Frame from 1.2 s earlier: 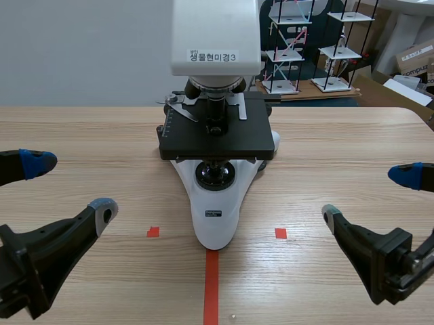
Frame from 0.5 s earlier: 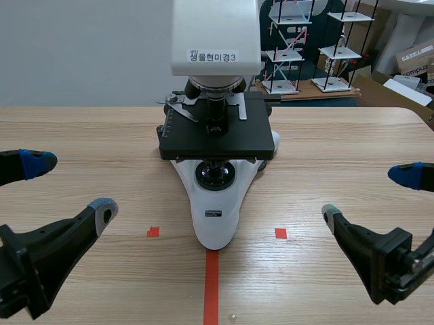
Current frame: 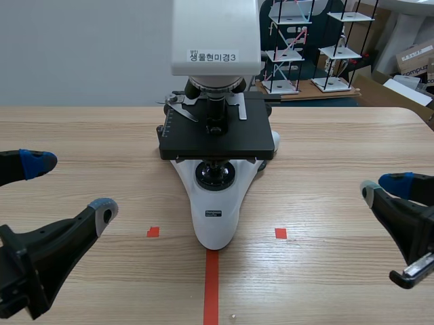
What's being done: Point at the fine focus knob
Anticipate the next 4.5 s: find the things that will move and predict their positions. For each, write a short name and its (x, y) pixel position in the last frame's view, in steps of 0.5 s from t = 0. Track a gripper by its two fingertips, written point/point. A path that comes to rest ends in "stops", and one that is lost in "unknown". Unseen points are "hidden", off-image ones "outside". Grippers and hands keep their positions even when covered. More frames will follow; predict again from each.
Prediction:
robot's right gripper: (377, 189)/(393, 182) (419, 152)/(420, 151) (395, 117)/(396, 117) (369, 99)/(369, 99) (343, 99)/(343, 99) (332, 108)/(332, 108) stops

